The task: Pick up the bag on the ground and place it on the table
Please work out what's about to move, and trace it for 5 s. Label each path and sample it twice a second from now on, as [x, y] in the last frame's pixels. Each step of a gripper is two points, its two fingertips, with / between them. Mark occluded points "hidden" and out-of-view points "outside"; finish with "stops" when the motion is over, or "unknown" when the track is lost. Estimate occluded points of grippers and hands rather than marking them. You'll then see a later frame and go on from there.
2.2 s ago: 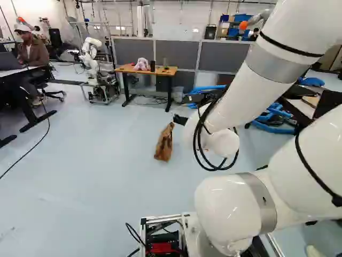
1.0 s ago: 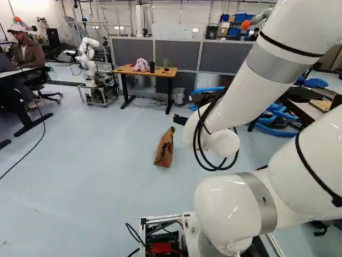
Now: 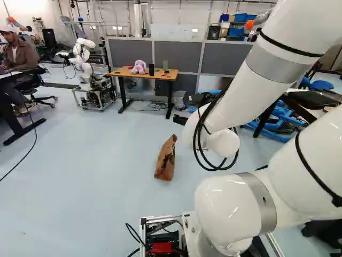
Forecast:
brown paper bag: [166, 158] [167, 165] [168, 171] stops
robot's right gripper: [177, 115]/[200, 114] [177, 115]/[200, 114] [177, 115]/[200, 114] [175, 114]/[198, 113] [173, 114]/[194, 113] [172, 115]/[193, 116] [171, 117]/[191, 120] [170, 121]/[189, 124] [169, 125]/[187, 130] [168, 128]/[185, 134] [168, 132]/[185, 138]

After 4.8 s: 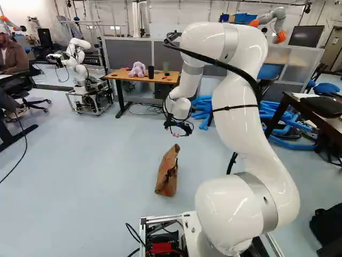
robot's right gripper: [168, 131]/[185, 136] [168, 134]/[184, 140] [168, 138]/[184, 143] [167, 142]/[183, 147] [167, 145]/[183, 150] [167, 149]/[183, 153] [167, 152]/[182, 157] [167, 155]/[182, 160] [167, 158]/[181, 162] [166, 161]/[181, 165] [166, 164]/[181, 168]

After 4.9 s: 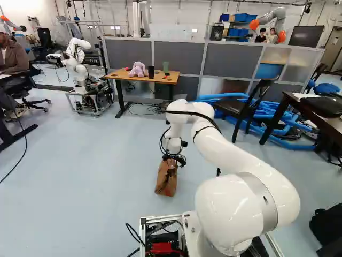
brown paper bag: [168, 172] [168, 172] [169, 173] [170, 173] [171, 173] [172, 170] [174, 168] [175, 164] [175, 162] [175, 158] [175, 155]
robot's right gripper: [166, 163]/[181, 168] [166, 165]/[180, 170] [171, 168]/[175, 169] [173, 168]/[173, 168] [173, 165]/[174, 166] [173, 163]/[174, 163] [174, 160]/[174, 160] [174, 157]/[174, 157] [174, 154]/[175, 153] [175, 150]/[175, 150] [175, 147]/[175, 147]

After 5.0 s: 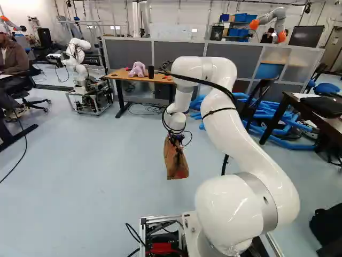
brown paper bag: [175, 155] [175, 152] [173, 148] [171, 144] [170, 141] [169, 137] [169, 132] [169, 128] [167, 123] [166, 118] [165, 114]
robot's right gripper: [175, 147]/[175, 147] [174, 143]/[175, 143] [173, 139]/[173, 139] [171, 135]/[171, 135] [169, 133]/[170, 133] [169, 130]/[169, 130] [169, 125]/[169, 125] [169, 121]/[169, 121] [168, 116]/[169, 116] [167, 112]/[168, 112] [165, 109]/[166, 109]

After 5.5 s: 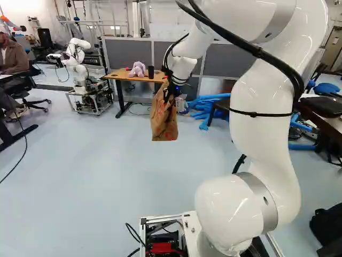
brown paper bag: [164, 111] [165, 109] [168, 107] [170, 104] [170, 99] [171, 96] [172, 92] [172, 89] [173, 85] [174, 80] [175, 74]
robot's right gripper: [164, 106]/[165, 106] [165, 103]/[165, 103] [166, 101]/[167, 101] [168, 98]/[168, 98] [168, 92]/[168, 92] [168, 89]/[168, 89] [168, 85]/[168, 85] [168, 81]/[168, 81] [168, 77]/[168, 77] [168, 72]/[168, 72] [168, 66]/[169, 66]

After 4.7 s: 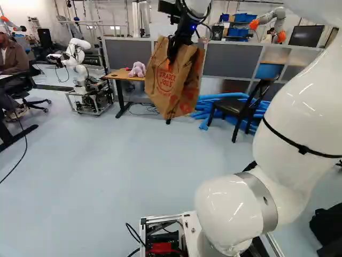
brown paper bag: [175, 78] [175, 72] [176, 67] stops
robot's right gripper: [168, 69]/[169, 69] [168, 63]/[169, 63] [168, 59]/[169, 59] stops

